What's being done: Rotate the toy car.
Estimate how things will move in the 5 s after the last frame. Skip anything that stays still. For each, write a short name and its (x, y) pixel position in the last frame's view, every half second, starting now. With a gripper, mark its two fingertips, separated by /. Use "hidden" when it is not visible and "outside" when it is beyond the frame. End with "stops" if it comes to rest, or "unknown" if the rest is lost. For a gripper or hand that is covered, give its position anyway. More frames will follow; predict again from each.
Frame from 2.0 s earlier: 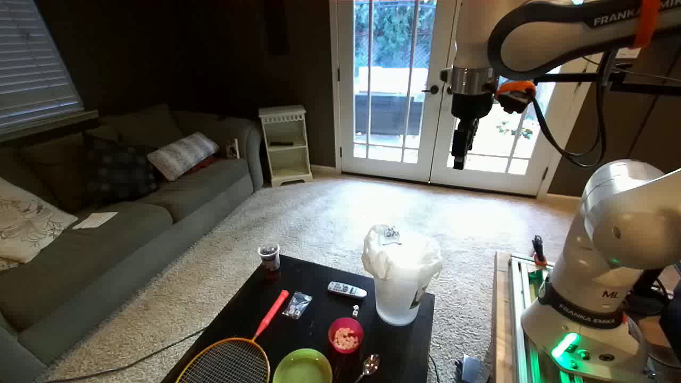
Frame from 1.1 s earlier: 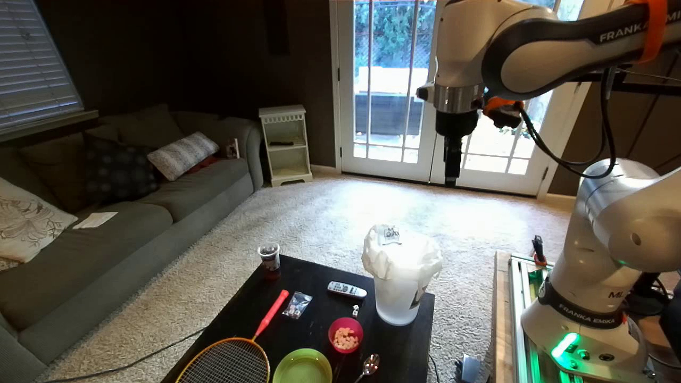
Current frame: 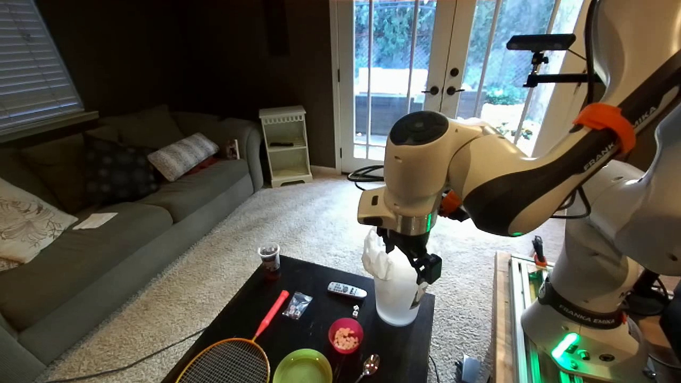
gripper: (390, 250)/(417, 278) (387, 251)/(416, 278) (377, 295)/(415, 318) (371, 356)/(414, 365) (356, 375)/(396, 376) outside outside outside outside outside outside

